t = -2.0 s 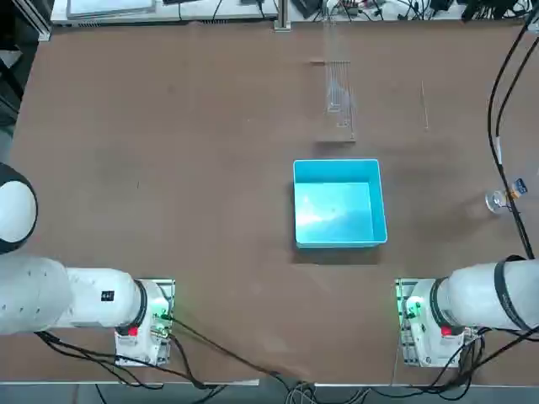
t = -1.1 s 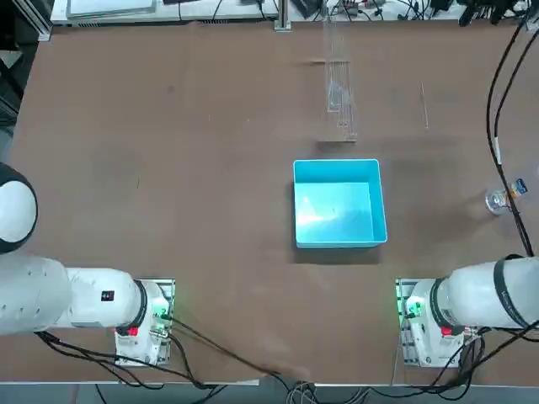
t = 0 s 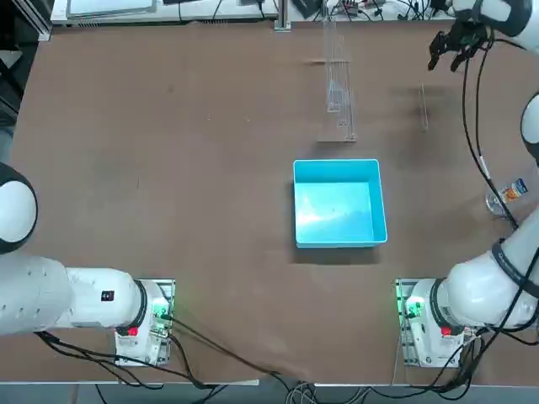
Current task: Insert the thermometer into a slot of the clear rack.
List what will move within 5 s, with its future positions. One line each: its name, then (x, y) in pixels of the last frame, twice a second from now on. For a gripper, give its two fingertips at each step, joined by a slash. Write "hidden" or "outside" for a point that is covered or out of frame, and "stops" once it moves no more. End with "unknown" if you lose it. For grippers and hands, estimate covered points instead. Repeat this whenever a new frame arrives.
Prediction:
thin glass thermometer: (424, 106) (424, 106) (424, 106) (424, 106) (424, 106) (424, 106) (424, 106) (423, 106) (420, 97) (410, 82) (391, 72)
right gripper: (430, 70)/(453, 72) (422, 82)/(444, 84) (420, 92)/(440, 94) (418, 95)/(437, 98) (416, 98)/(433, 101) (413, 101)/(429, 104) (413, 103)/(426, 105) (418, 103)/(423, 104) (415, 93)/(421, 94) (405, 74)/(412, 76) (385, 64)/(392, 67)

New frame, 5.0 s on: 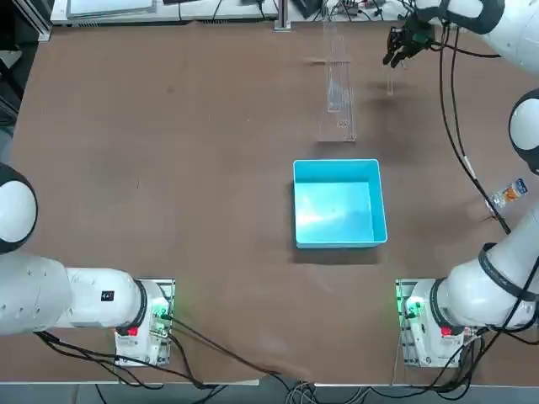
thin glass thermometer: (391, 72) (376, 63) (361, 61) (354, 64) (351, 67) (349, 70) (349, 73) stops
right gripper: (385, 64)/(392, 67) (371, 54)/(378, 58) (358, 52)/(365, 57) (351, 55)/(358, 60) (348, 58)/(356, 63) (346, 61)/(354, 66) (346, 64)/(354, 68) stops

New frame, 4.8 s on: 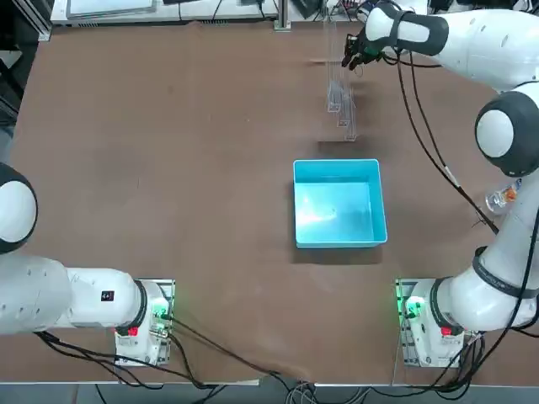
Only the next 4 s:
right gripper: (343, 66)/(350, 70) (342, 66)/(350, 70) (341, 66)/(349, 70) (339, 62)/(353, 68) (350, 54)/(368, 59) (373, 42)/(395, 43) (400, 34)/(425, 34) (428, 27)/(455, 26) (456, 20)/(486, 19)

